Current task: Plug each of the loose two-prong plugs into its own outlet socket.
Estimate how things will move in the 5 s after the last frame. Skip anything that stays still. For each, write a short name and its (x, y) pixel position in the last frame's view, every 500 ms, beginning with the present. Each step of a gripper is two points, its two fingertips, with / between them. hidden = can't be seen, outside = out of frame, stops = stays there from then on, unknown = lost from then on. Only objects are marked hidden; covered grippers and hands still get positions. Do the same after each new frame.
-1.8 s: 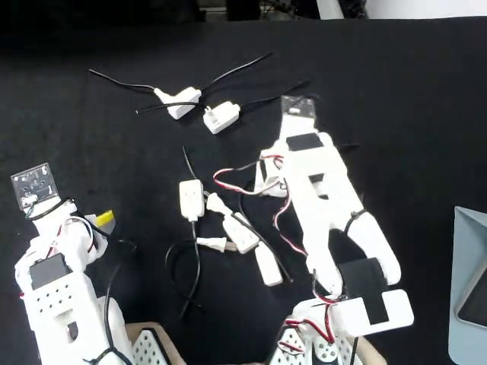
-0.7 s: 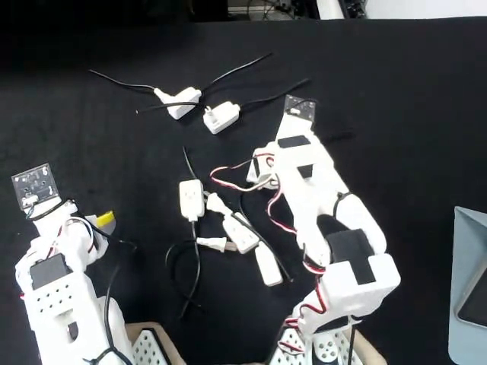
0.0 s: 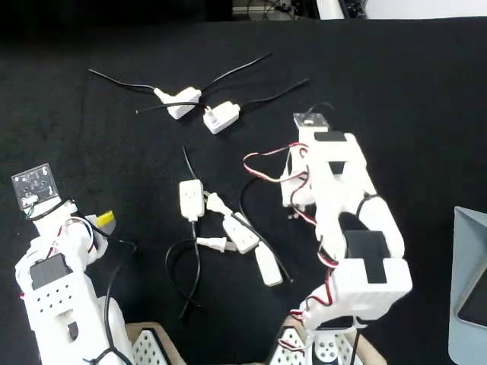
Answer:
white two-prong plug with black cord: (298, 211) (297, 204) (296, 201) (296, 200) (292, 189) (263, 153) (209, 178) (200, 186) (201, 192) hidden hidden
left gripper: (112, 212)/(67, 217) (112, 212)/(67, 217) (112, 212)/(67, 217) (112, 212)/(67, 217) (115, 208)/(70, 213) (132, 185)/(85, 190) (154, 149)/(104, 159) (173, 156)/(122, 158) (192, 170)/(140, 164) (194, 178)/(148, 172) (196, 186)/(156, 180)
right gripper: (298, 202)/(308, 208) (296, 195)/(307, 201) (294, 191)/(306, 197) (293, 190)/(305, 195) (288, 183)/(301, 187) (258, 159)/(271, 156) (206, 185)/(218, 179) (196, 194)/(207, 186) (201, 198)/(212, 189) (228, 191)/(240, 184) (256, 184)/(268, 180)

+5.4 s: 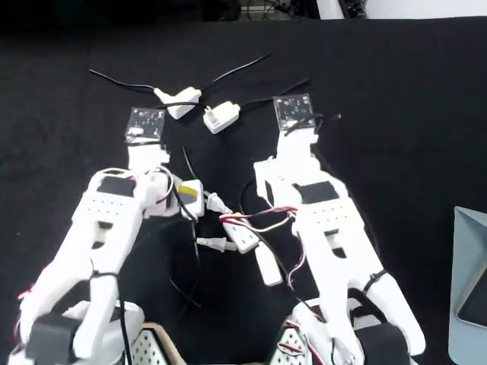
white outlet socket with black cord: (192, 200) (177, 200) (161, 201) (155, 202) (144, 183) (156, 188) (179, 213) (180, 214) (189, 230) (189, 230) (185, 227)
white two-prong plug with black cord: (217, 204) (212, 207) (208, 210) (208, 210) (208, 210) (208, 210) (208, 210) (209, 210) (218, 214) stops
left gripper: (197, 192)/(162, 187) (175, 188)/(144, 186) (154, 183)/(126, 185) (168, 193)/(143, 192) (157, 177)/(135, 173) (164, 173)/(142, 167) (180, 188)/(158, 182) (184, 213)/(163, 207) (188, 214)/(167, 212) (195, 213)/(172, 210) (203, 233)/(177, 222)

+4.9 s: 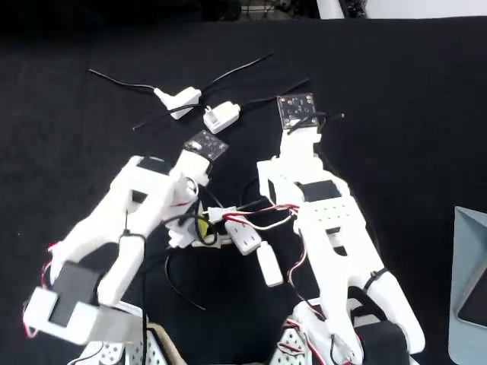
white outlet socket with black cord: (188, 230) (176, 217) (177, 216) (175, 213) (175, 207) (176, 204) stops
left gripper: (205, 236)/(179, 224) (196, 221)/(172, 211) (186, 226)/(163, 213) (169, 233)/(146, 221) (157, 223)/(135, 215) (148, 213)/(129, 210) (139, 210)/(123, 211) stops
right gripper: (281, 178)/(293, 176) (281, 178)/(293, 176) (281, 178)/(293, 176) (281, 178)/(293, 176) (277, 179)/(289, 177) (229, 186)/(239, 181) (183, 194)/(192, 185) stops

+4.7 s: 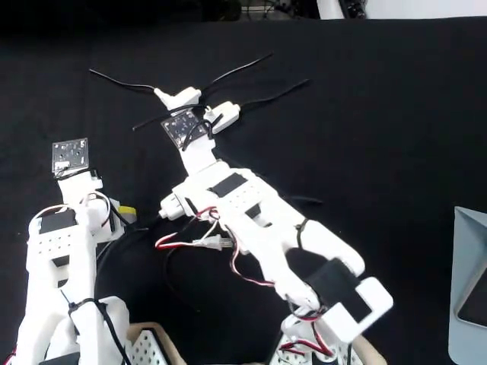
white outlet socket with black cord: (179, 202) (177, 202) (186, 135) (185, 131) stops
right gripper: (187, 195)/(196, 186) (185, 195)/(194, 186) (193, 128)/(203, 120) (191, 124)/(203, 118) (193, 126)/(210, 118) (201, 161)/(220, 153) (204, 182)/(223, 174) (206, 198)/(225, 188) (208, 214)/(227, 203) (205, 214)/(224, 203) (208, 209)/(220, 201)

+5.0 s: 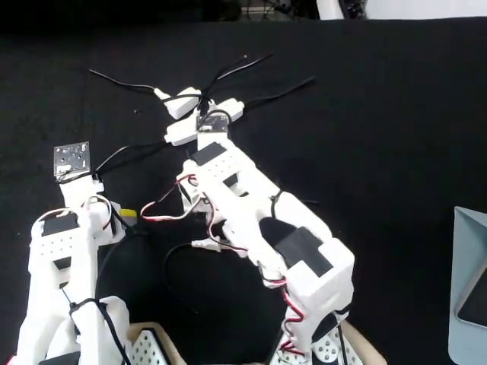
white outlet socket with black cord: (239, 237) (237, 238) (231, 230) (225, 201) hidden hidden (225, 181) stops
white outlet socket with black cord: (269, 267) (269, 270) (269, 272) (262, 274) (258, 276) stops
white two-prong plug with black cord: (215, 217) (221, 211) (223, 202) (209, 220) (202, 236) (202, 236) (202, 236) (202, 236) hidden hidden hidden
left gripper: (136, 214)/(123, 215) (136, 214)/(123, 215) (136, 214)/(123, 215) (136, 214)/(123, 215) (129, 214)/(115, 215) (124, 213)/(110, 215) stops
right gripper: (208, 209)/(220, 201) (212, 201)/(221, 196) (214, 186)/(221, 182) (221, 163)/(228, 159) (199, 169)/(211, 162) (190, 193)/(205, 182) (201, 220)/(217, 208) (201, 251)/(216, 237) (200, 257)/(214, 242) (200, 257)/(211, 243) (200, 255)/(209, 243)

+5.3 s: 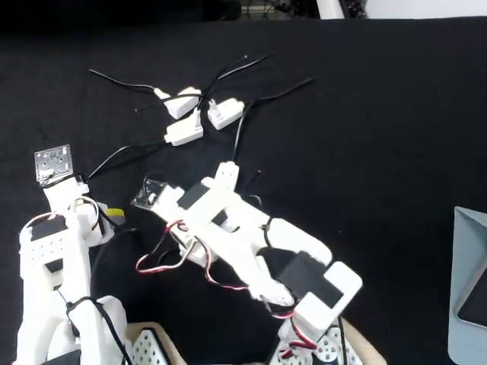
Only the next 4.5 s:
white two-prong plug with curved black cord: hidden hidden (222, 255) (224, 256) (226, 253) (228, 212) (261, 155) (307, 138) stops
left gripper: (123, 213)/(110, 214) (123, 213)/(110, 214) (123, 213)/(110, 214) (123, 213)/(110, 214) (123, 213)/(110, 214) (127, 207)/(111, 209) (161, 192)/(139, 193) (212, 184)/(184, 182) (231, 187)/(206, 181) (228, 188)/(208, 177)
right gripper: (199, 255)/(208, 243) (211, 253)/(220, 243) (214, 258)/(222, 247) (214, 257)/(223, 247) (215, 253)/(224, 243) (220, 216)/(230, 208) (256, 161)/(267, 160) (298, 141)/(309, 147) stops

